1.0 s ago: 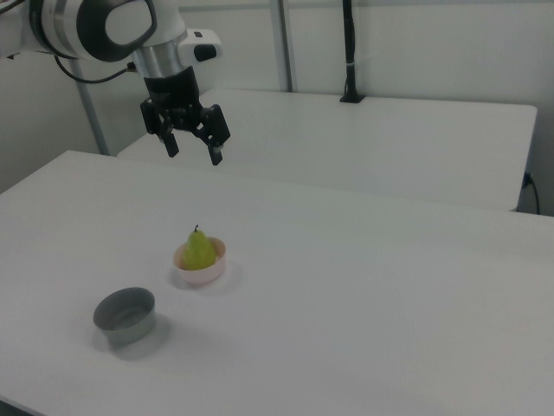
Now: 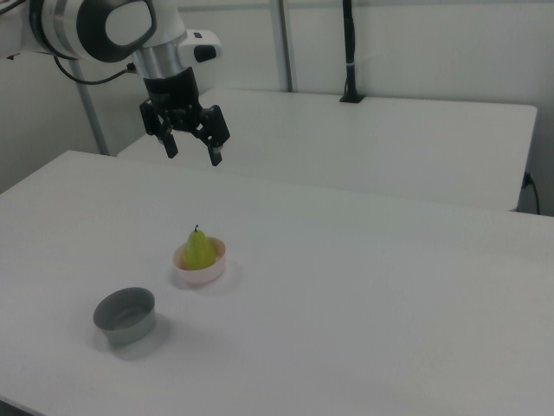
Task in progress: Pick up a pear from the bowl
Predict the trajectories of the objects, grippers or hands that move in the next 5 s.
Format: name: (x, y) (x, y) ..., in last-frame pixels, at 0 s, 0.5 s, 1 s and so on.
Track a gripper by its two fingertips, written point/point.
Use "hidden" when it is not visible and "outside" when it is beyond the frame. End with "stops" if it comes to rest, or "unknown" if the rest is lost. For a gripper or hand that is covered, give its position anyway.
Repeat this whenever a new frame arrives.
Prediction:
green pear: (198, 252) (198, 252) (198, 252) (198, 252) (198, 252) (198, 252) (198, 252) (198, 242) (201, 231) (217, 212) (234, 192)
gripper: (216, 163)/(176, 156) (217, 172)/(170, 174) (210, 184)/(163, 185) (200, 201)/(158, 197) (205, 222)/(166, 219) (208, 241)/(171, 238) (208, 249)/(184, 248) (208, 249)/(187, 248) (205, 224)/(183, 223) (201, 191)/(178, 189) (246, 188)/(221, 187)

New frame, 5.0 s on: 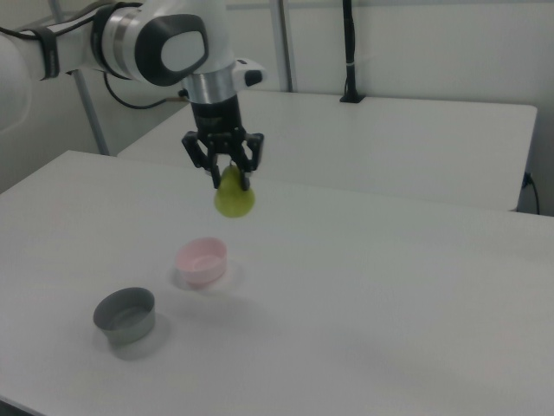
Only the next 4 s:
green pear: (234, 192) (272, 222) (310, 251) (346, 281) (351, 306) (352, 312) stops
gripper: (246, 188)/(221, 187) (299, 203)/(271, 202) (340, 240)/(312, 237) (360, 277)/(334, 273) (366, 306)/(341, 300) (371, 309)/(336, 301) (375, 290)/(328, 280) (330, 242)/(286, 229) (254, 201)/(215, 183)

